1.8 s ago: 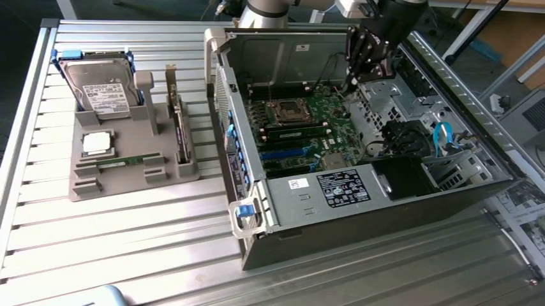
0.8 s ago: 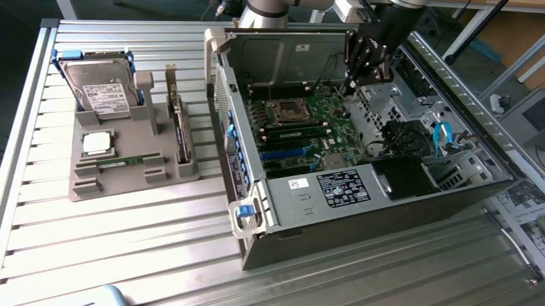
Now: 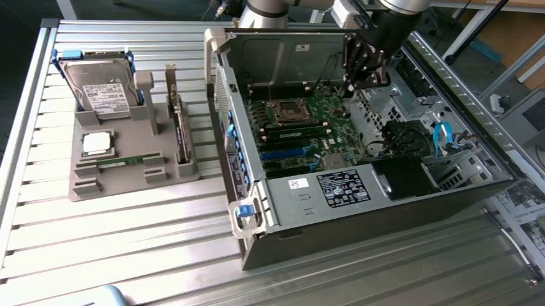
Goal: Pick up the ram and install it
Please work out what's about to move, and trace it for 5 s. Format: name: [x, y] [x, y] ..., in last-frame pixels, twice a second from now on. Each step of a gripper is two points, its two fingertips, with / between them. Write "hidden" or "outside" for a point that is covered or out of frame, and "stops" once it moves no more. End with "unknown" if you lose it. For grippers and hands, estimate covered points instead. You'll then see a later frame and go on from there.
black robot gripper: [341, 99]/[339, 95] [340, 101]/[338, 97] [339, 103]/[337, 99] [338, 105]/[336, 101] [337, 107]/[335, 103] [335, 110]/[333, 107] [333, 114]/[331, 110] [332, 117]/[330, 113] [330, 120]/[328, 116] stops

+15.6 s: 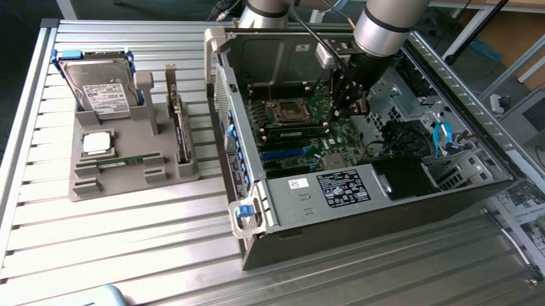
black robot gripper: [330, 121]/[328, 117] [329, 121]/[327, 117] [328, 121]/[327, 117] [328, 121]/[326, 117] [324, 122]/[323, 118] [321, 122]/[319, 118] [317, 122]/[315, 118] [312, 122]/[310, 119] [306, 123]/[305, 119] [300, 124]/[298, 120] [290, 125]/[290, 121]

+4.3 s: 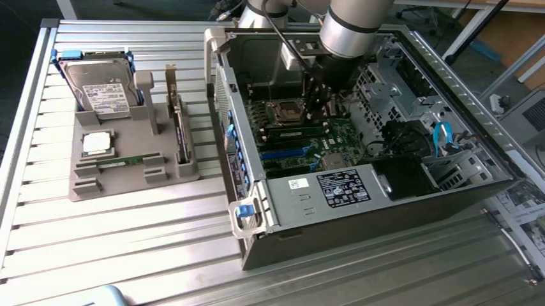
black robot gripper: [303, 123]/[301, 120] [294, 124]/[293, 121] [287, 125]/[286, 122] [284, 125]/[283, 122] [280, 125]/[279, 122] [276, 126]/[276, 122] [275, 126]/[274, 123] stops

